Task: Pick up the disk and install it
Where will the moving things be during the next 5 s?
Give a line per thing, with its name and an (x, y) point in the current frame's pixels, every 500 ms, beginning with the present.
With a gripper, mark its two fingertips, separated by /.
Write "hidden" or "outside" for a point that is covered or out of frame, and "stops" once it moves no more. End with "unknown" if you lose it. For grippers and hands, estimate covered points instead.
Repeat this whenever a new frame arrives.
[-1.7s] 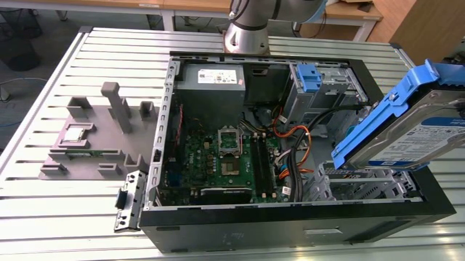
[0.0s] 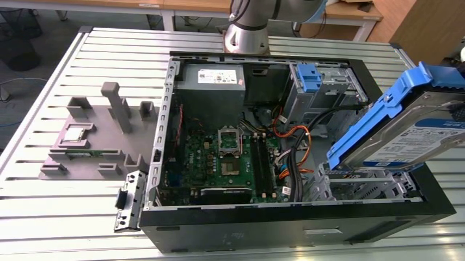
hard disk in blue caddy: (409, 123) (406, 121) (403, 120) (399, 118) (397, 116) stops
black two-finger gripper: (453, 115)/(447, 102) (449, 113)/(442, 100) (444, 111)/(438, 98) (440, 109)/(434, 96) (437, 107)/(431, 94) (437, 107)/(431, 94) (436, 107)/(429, 95) (433, 109)/(426, 96) stops

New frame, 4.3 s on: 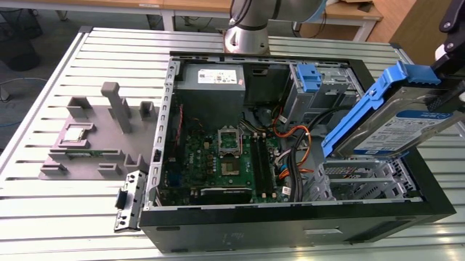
hard disk in blue caddy: (395, 114) (396, 114) (398, 114) (398, 116) (398, 117) (399, 119) (400, 121) (402, 123) (403, 125) (401, 131) (398, 133)
black two-finger gripper: (430, 106)/(424, 94) (431, 106)/(424, 94) (431, 107)/(424, 95) (431, 109)/(425, 97) (431, 111)/(425, 98) (431, 112)/(425, 100) (433, 114)/(426, 102) (435, 117)/(428, 104) (437, 119)/(430, 107) (434, 126)/(428, 113) (431, 128)/(425, 116)

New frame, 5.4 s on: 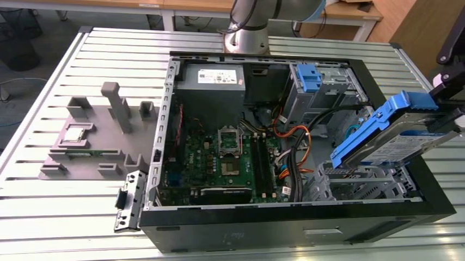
hard disk in blue caddy: (397, 133) (396, 132) (395, 132) (393, 134) (392, 135) (390, 136) (389, 138) (388, 139) (388, 140) stops
black two-finger gripper: (429, 128)/(423, 115) (428, 127)/(421, 115) (426, 127)/(419, 115) (424, 129)/(417, 116) (422, 130)/(416, 118) (420, 131)/(414, 119) (418, 133)/(412, 120) (417, 134)/(411, 122) (416, 135)/(410, 123) stops

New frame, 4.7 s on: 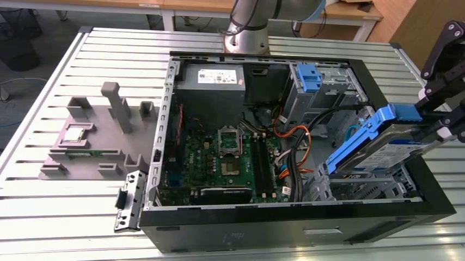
hard disk in blue caddy: (386, 142) (385, 143) (385, 143) (385, 144) (384, 145) (384, 145) (383, 146) (382, 147) (381, 149) (377, 152) (374, 155)
black two-finger gripper: (414, 137)/(408, 125) (414, 138)/(408, 126) (413, 139)/(407, 126) (412, 139)/(406, 127) (412, 140)/(406, 128) (411, 141)/(405, 129) (410, 142)/(404, 130) (409, 143)/(403, 131) (406, 145)/(400, 133) (401, 150)/(395, 138) (396, 154)/(391, 141)

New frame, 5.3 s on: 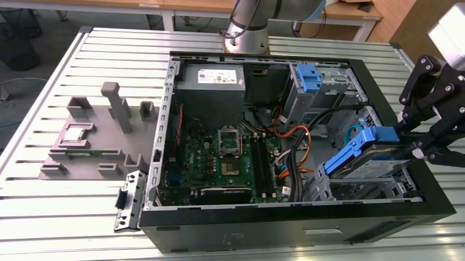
black two-finger gripper: (393, 156)/(388, 144) (388, 159)/(383, 146) (385, 161)/(380, 148) (384, 162)/(379, 149) (384, 163)/(378, 150) (383, 165)/(378, 152) (383, 164)/(378, 151) (382, 164)/(378, 151) (382, 163)/(378, 151) (382, 163)/(378, 151) (387, 160)/(382, 147)

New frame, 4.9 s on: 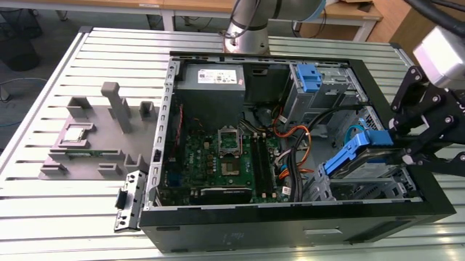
hard disk in blue caddy: (368, 159) (371, 157) (373, 156) (377, 151) (381, 147) (387, 143) (392, 139) (397, 135) (402, 131) (407, 127) (411, 124)
black two-finger gripper: (386, 160)/(381, 148) (390, 157)/(385, 145) (393, 155)/(387, 143) (398, 150)/(393, 138) (404, 145)/(398, 132) (410, 140)/(404, 128) (416, 136)/(411, 124) (423, 132)/(417, 119) (429, 127)/(423, 115) (435, 123)/(429, 111) (440, 120)/(434, 107)

